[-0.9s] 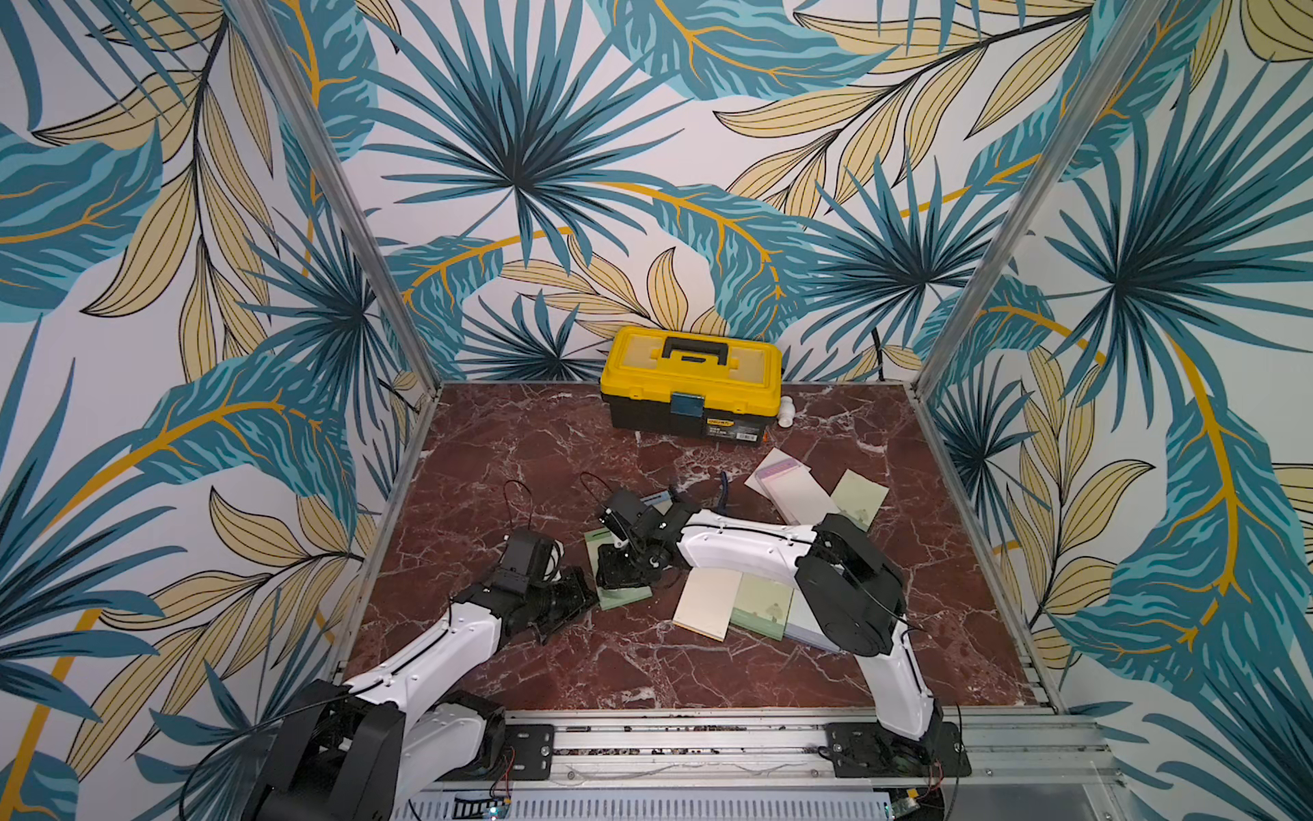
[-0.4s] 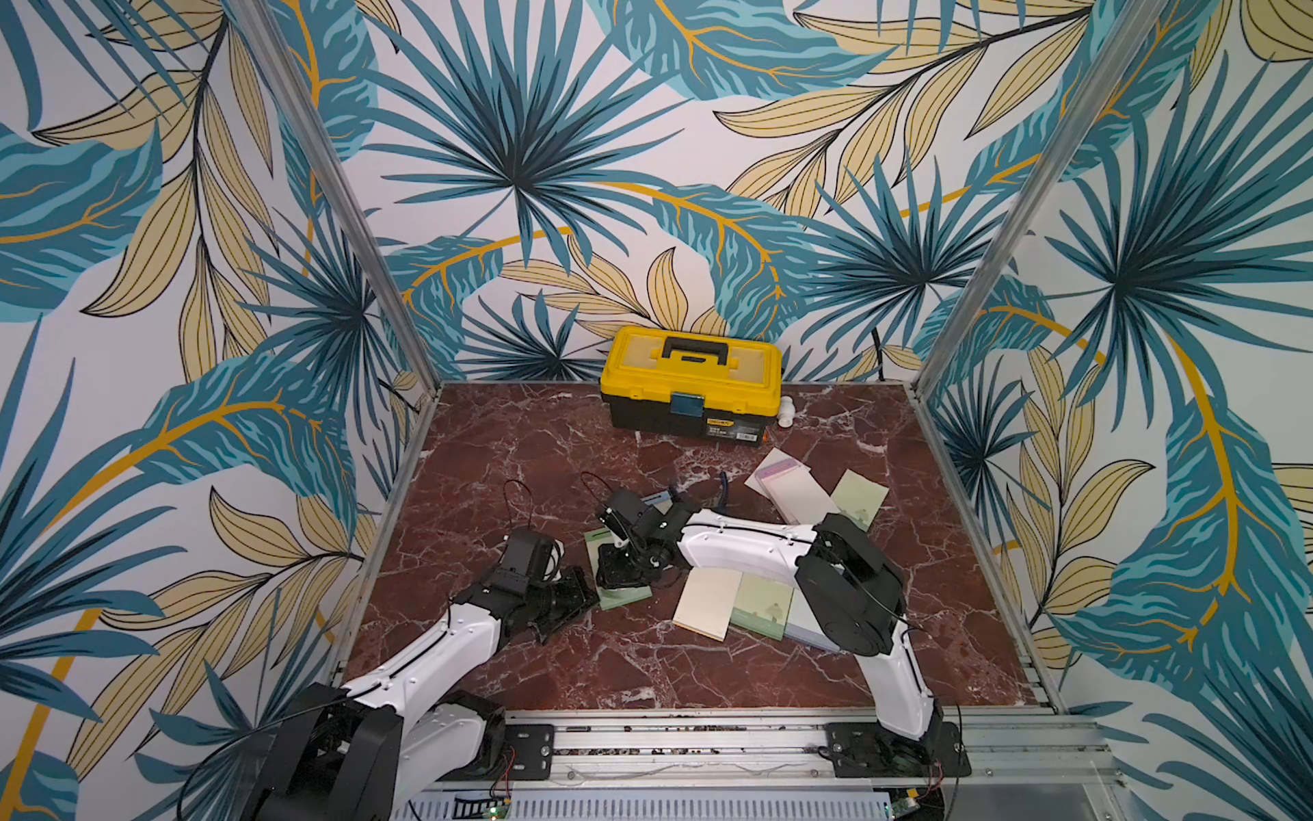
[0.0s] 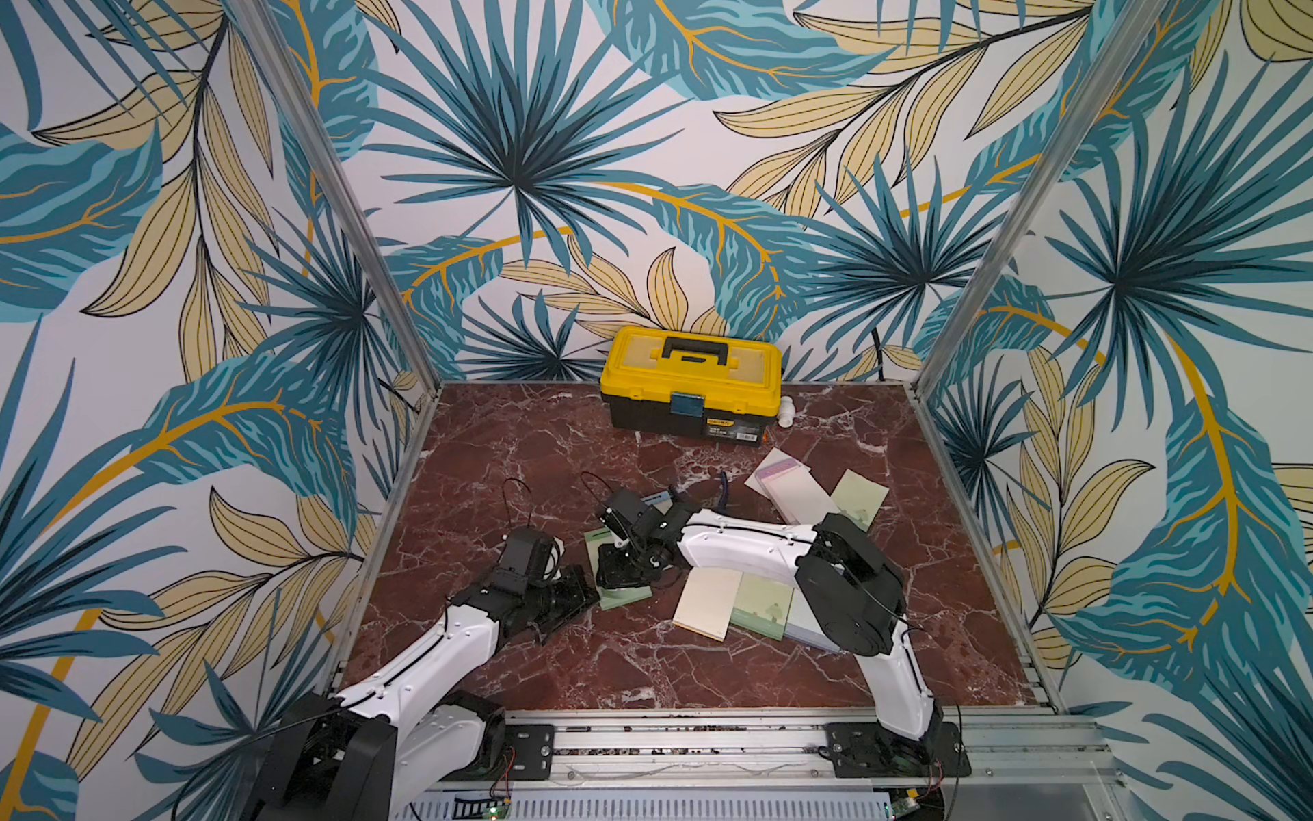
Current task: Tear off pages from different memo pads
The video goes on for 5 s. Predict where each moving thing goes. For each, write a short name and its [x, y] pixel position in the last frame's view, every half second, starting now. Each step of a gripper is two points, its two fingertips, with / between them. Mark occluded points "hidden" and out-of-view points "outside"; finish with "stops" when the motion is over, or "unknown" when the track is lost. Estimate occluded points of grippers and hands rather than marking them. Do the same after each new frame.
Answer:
pale memo page: [618, 569] [618, 569] [618, 569] [618, 569] [618, 568] [618, 568] [618, 573] [620, 577] [633, 584] [638, 587] [652, 556]
left gripper: [597, 601]/[587, 583] [597, 601]/[587, 583] [600, 599]/[589, 582] [603, 596]/[593, 580] [606, 595]/[595, 579] [607, 595]/[595, 578] [607, 595]/[595, 577] [609, 595]/[597, 577] [617, 583]/[606, 566] [624, 583]/[611, 566] [624, 574]/[613, 557]
right gripper: [607, 585]/[601, 564] [607, 585]/[601, 564] [607, 585]/[601, 564] [608, 585]/[602, 564] [610, 586]/[603, 565] [614, 581]/[605, 563] [619, 567]/[608, 553] [626, 556]/[613, 546] [626, 552]/[613, 543] [630, 544]/[618, 536] [641, 539]/[633, 533]

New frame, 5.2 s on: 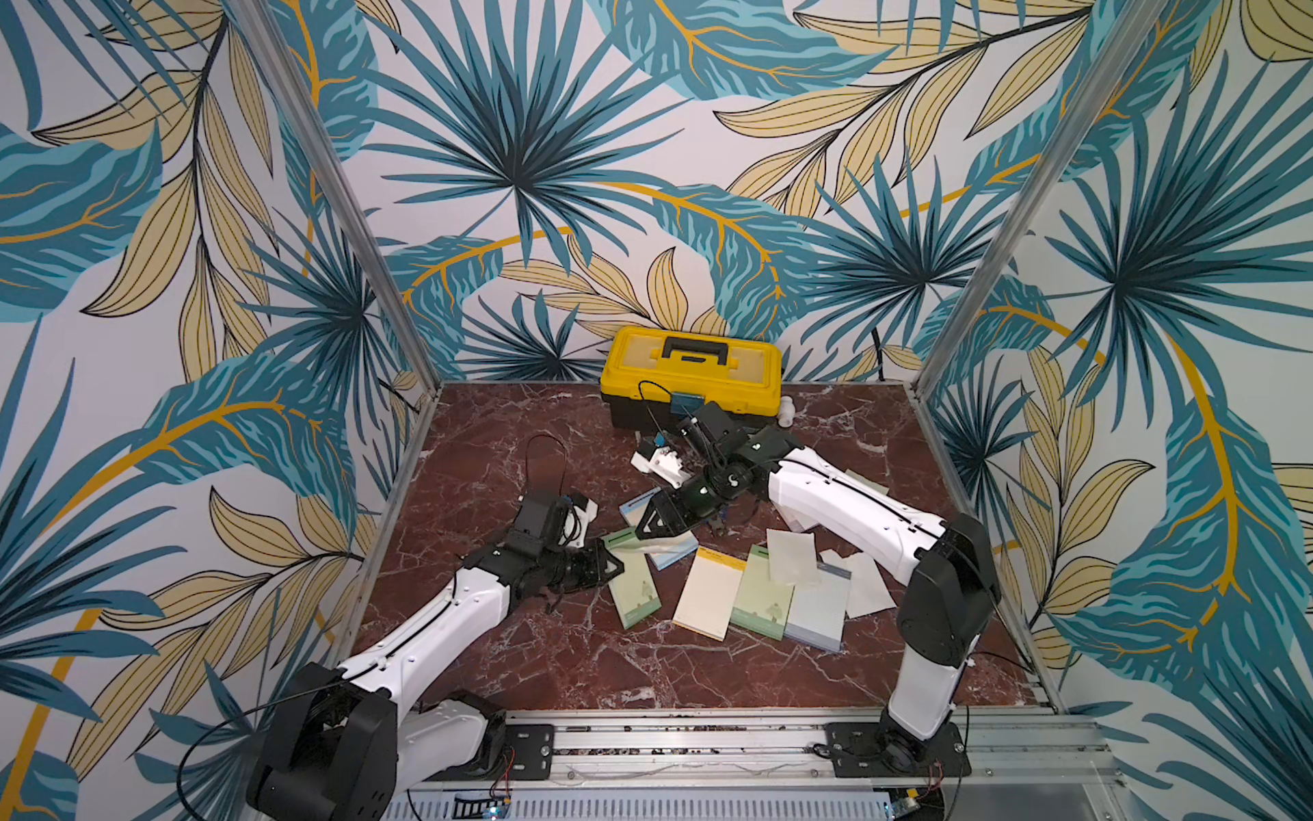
green memo pad: [630, 577] [617, 567] [616, 569] [618, 573] [619, 574] [614, 565] [602, 549] [580, 526] stops
pale memo page: [656, 546] [654, 540] [652, 541] [650, 545] [658, 539] [686, 519] [715, 499] stops
left gripper: [624, 571]/[613, 554] [613, 557]/[609, 542] [612, 559]/[608, 544] [614, 561]/[610, 547] [617, 565]/[614, 551] [611, 557]/[608, 543] [595, 539]/[592, 525] [569, 509]/[567, 492] [544, 519]/[541, 484] [536, 553]/[532, 518] [542, 544]/[538, 511]
right gripper: [644, 538]/[638, 532] [670, 561]/[664, 553] [664, 563]/[656, 555] [661, 550]/[653, 542] [675, 532]/[670, 526] [702, 512]/[698, 503] [734, 493]/[731, 484] [776, 489]/[769, 473] [831, 522]/[835, 491] [821, 531]/[825, 500] [819, 525]/[823, 495]

